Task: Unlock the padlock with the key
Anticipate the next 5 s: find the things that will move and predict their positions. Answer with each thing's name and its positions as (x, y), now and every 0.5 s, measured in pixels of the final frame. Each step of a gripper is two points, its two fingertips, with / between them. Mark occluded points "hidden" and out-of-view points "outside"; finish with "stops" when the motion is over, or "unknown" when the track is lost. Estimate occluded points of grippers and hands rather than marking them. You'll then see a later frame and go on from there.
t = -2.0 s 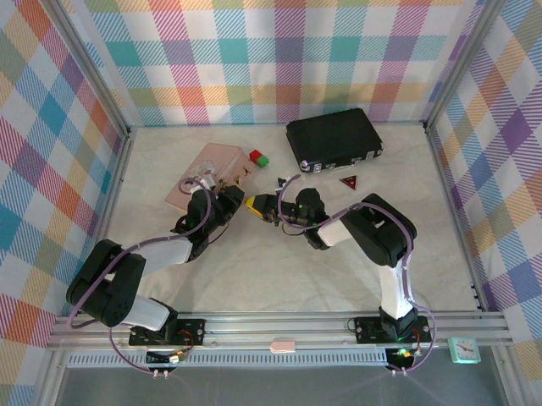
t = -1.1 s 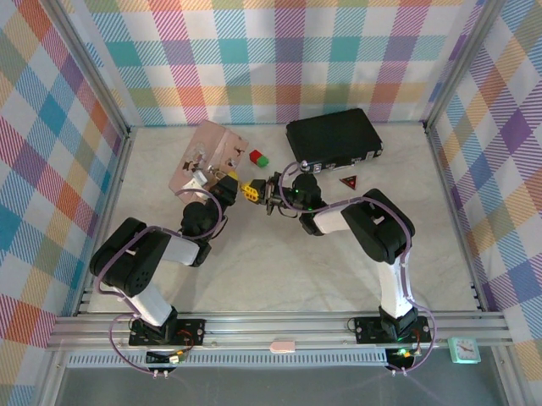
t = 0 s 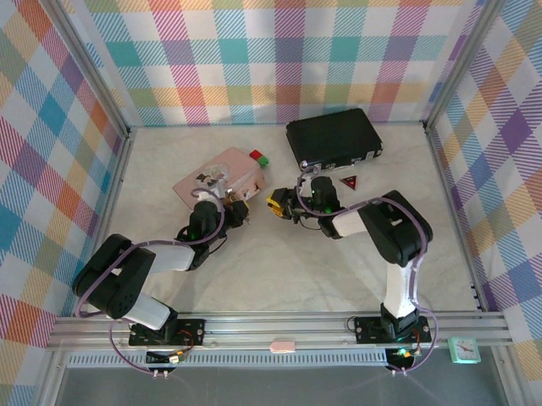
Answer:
brass padlock: (237, 204) (243, 218) (245, 225) (241, 223) (239, 222) hidden hidden hidden hidden hidden hidden
small silver key: (248, 221) (251, 231) (252, 235) (249, 231) hidden hidden hidden hidden hidden hidden hidden
robot's left gripper: (244, 203)/(246, 203) (249, 223)/(254, 222) (225, 217)/(246, 208) (208, 219)/(230, 208) (216, 220)/(240, 210) (186, 217)/(206, 198) (191, 217)/(209, 198) (197, 224)/(213, 205) (202, 223)/(216, 205) (195, 217)/(211, 198) (200, 210)/(215, 192)
robot's right gripper: (267, 198)/(268, 204) (275, 209)/(281, 213) (267, 213)/(277, 213) (260, 217)/(271, 216) (260, 221)/(270, 220) (233, 234)/(245, 225) (242, 231)/(251, 223) (243, 224)/(244, 224) (244, 227)/(248, 222) (232, 214)/(242, 203) (232, 220)/(242, 210)

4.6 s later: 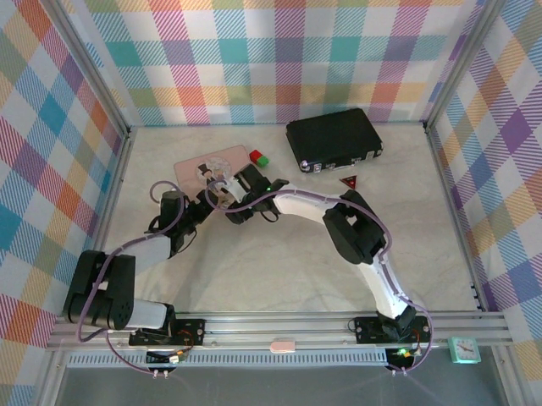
robot's left gripper: (196, 215)/(212, 197) (200, 210)/(215, 192) (199, 205)/(214, 188) (200, 205)/(214, 188) (198, 203)/(212, 186) (200, 217)/(213, 200) (208, 219)/(220, 202) (220, 209)/(230, 198) (227, 202)/(241, 195) (229, 212)/(246, 211) (232, 210)/(244, 212)
robot's right gripper: (231, 215)/(240, 204) (233, 219)/(241, 211) (233, 218)/(243, 209) (233, 218)/(244, 208) (235, 219)/(246, 208) (235, 209)/(237, 208) (234, 212)/(237, 211) (241, 202)/(251, 198) (254, 188)/(266, 185) (260, 187)/(272, 185) (263, 184)/(275, 182)

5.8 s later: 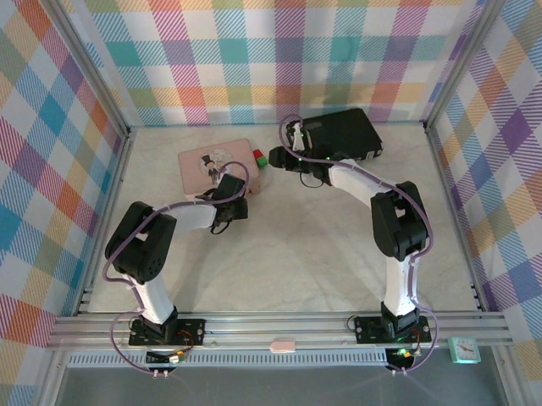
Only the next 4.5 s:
robot's left gripper: (234, 208)/(242, 207) (225, 201)/(232, 198) (213, 199)/(219, 194) (207, 206)/(213, 201) (257, 226)/(265, 225) (276, 238)/(288, 239) (255, 216)/(282, 217) (154, 194)/(184, 183) (153, 203)/(182, 193) (165, 205)/(193, 199)
robot's right gripper: (269, 158)/(281, 160) (268, 160)/(280, 162) (269, 161)/(281, 163) (279, 173)/(291, 174) (296, 189)/(310, 190) (310, 192)/(325, 193) (344, 184)/(361, 186) (364, 194)/(381, 196) (359, 200)/(387, 201) (360, 194)/(388, 196)

